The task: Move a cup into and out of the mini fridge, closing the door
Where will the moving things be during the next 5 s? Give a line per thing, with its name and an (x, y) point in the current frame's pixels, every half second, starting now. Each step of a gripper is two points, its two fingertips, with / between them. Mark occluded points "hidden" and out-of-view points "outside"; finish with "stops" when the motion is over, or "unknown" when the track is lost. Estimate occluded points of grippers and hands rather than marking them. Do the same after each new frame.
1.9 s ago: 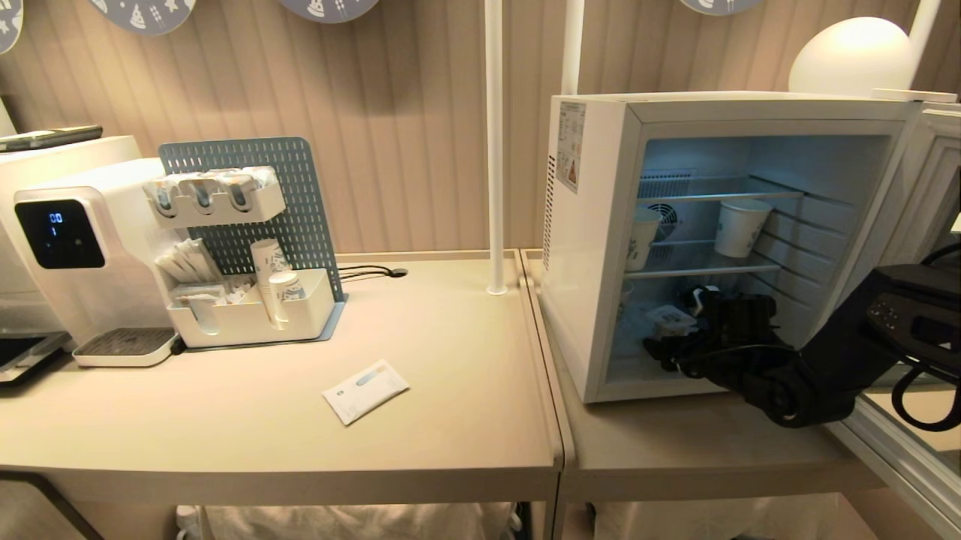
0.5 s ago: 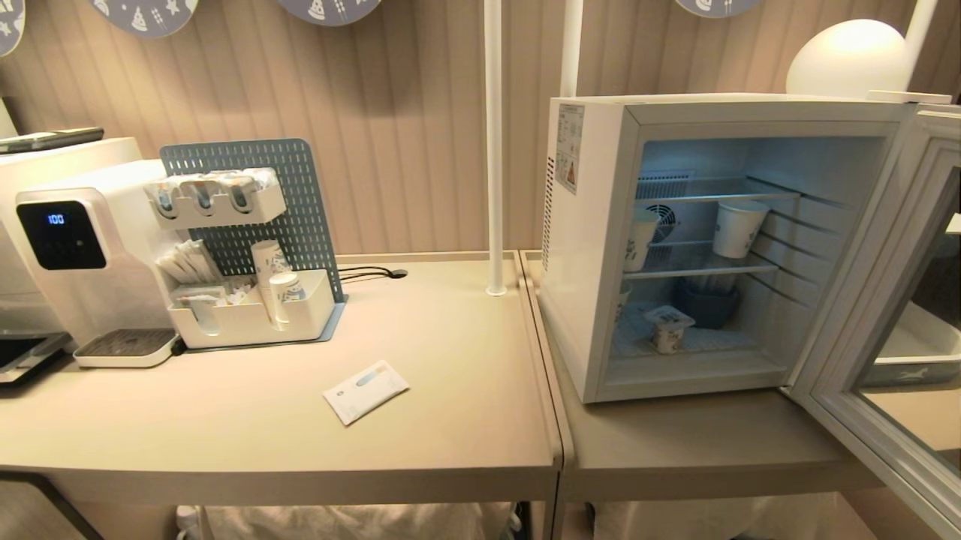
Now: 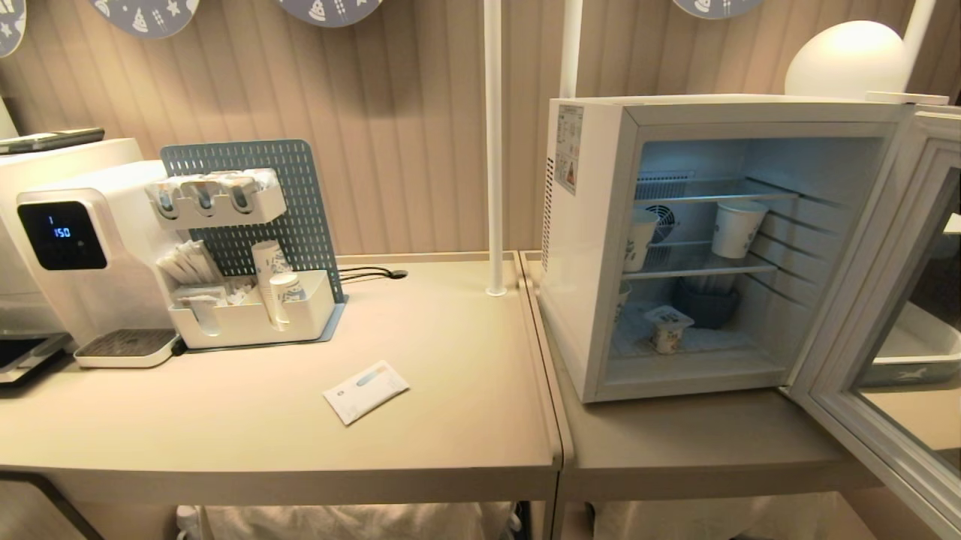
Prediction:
mini fridge glass door: (904, 315) (904, 315) (904, 315) (903, 314) (890, 300) (878, 286) (863, 285) (833, 286) (789, 288) (756, 288) (745, 288)

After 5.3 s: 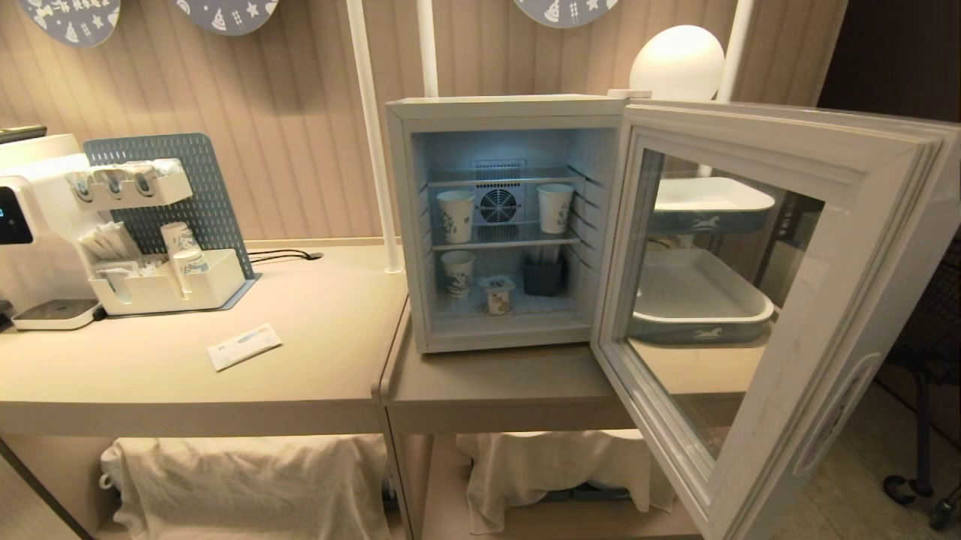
mini fridge glass door: (743, 288) (681, 286) (618, 284) (557, 279) (520, 237) stops
robot's right gripper: (932, 346)/(934, 347) (797, 293)/(796, 294) (708, 314)/(708, 315) (571, 266)/(572, 266) (500, 228)/(501, 229) (497, 259)/(498, 259) (636, 209)/(638, 209) (838, 87)/(839, 88) outside stops

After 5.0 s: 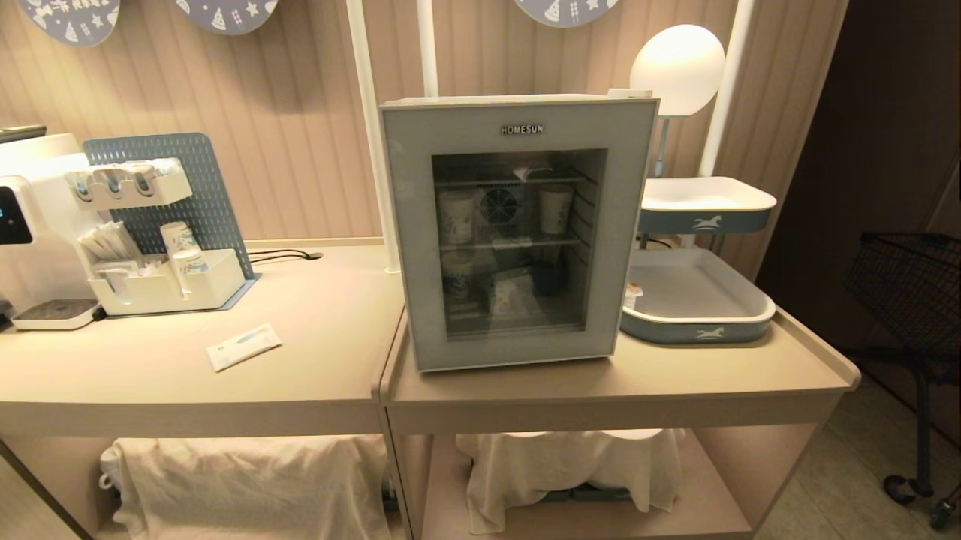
robot's left gripper: outside outside outside outside outside outside outside outside outside outside (209, 302)/(234, 299)

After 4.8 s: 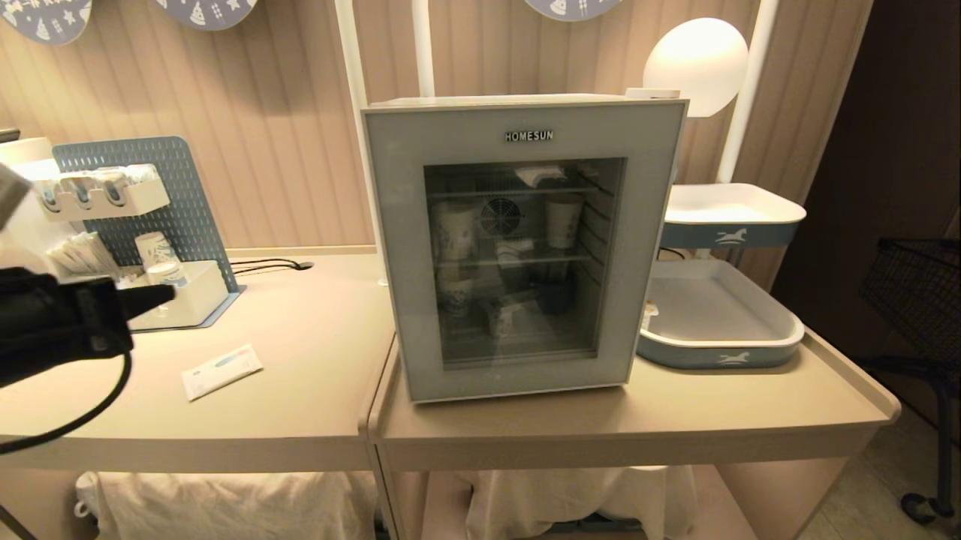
mini fridge glass door: (524, 251) (524, 251) (524, 251) (524, 251) (524, 251) (524, 251) (524, 251) (527, 253) (549, 263) (620, 284) (732, 312)
robot's left gripper: (155, 289)/(163, 288) (257, 313)/(280, 300) (305, 319)/(305, 305) (346, 319)/(348, 327) (381, 291)/(381, 301) (380, 282)/(383, 293) (387, 284)/(391, 297) (396, 298)/(401, 312) (429, 306)/(428, 332) (487, 344)/(474, 411) (588, 438)/outside

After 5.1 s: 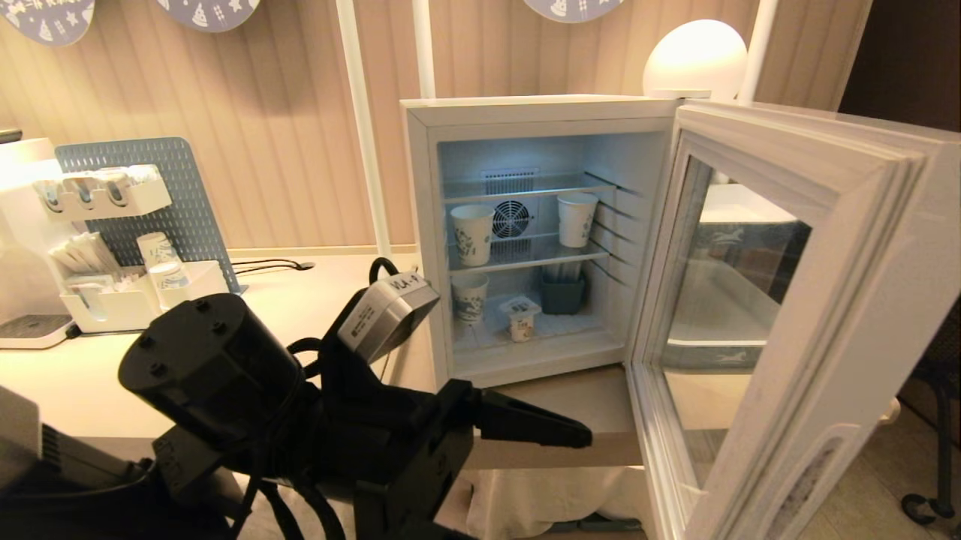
mini fridge glass door: (761, 320) (803, 321) (813, 321) (814, 321) (814, 321) (814, 321) (805, 316) (796, 311) (787, 306) (753, 284) (776, 278)
robot's left gripper: (570, 427)/outside (337, 289)/(329, 301) (139, 328)/(174, 322) outside outside outside outside outside stops

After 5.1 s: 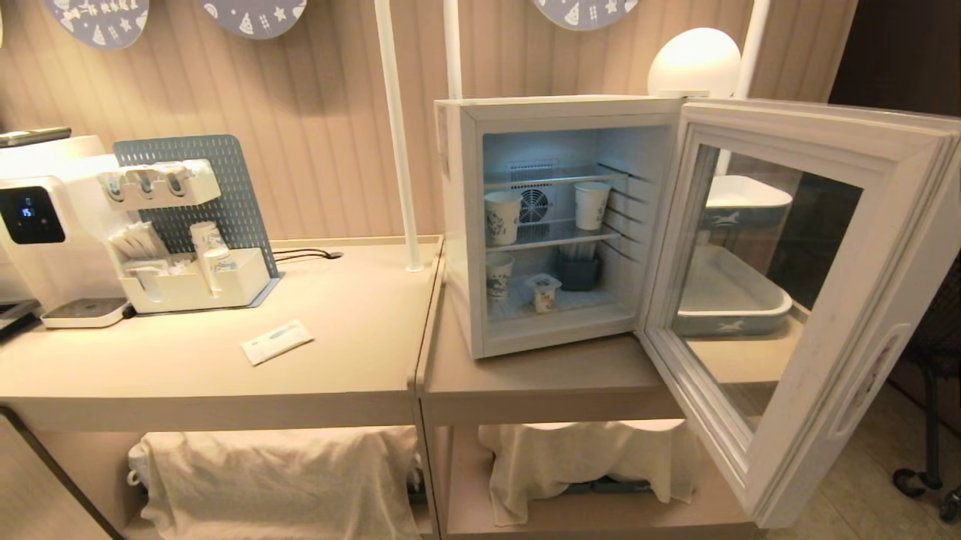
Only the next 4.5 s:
mini fridge glass door: (785, 278) (833, 278) (862, 278) (877, 294) (889, 307) stops
robot's right gripper: outside outside outside outside outside outside (860, 333)/(870, 329) (696, 351)/(735, 336) (646, 344)/(692, 330) (634, 339)/(685, 329)

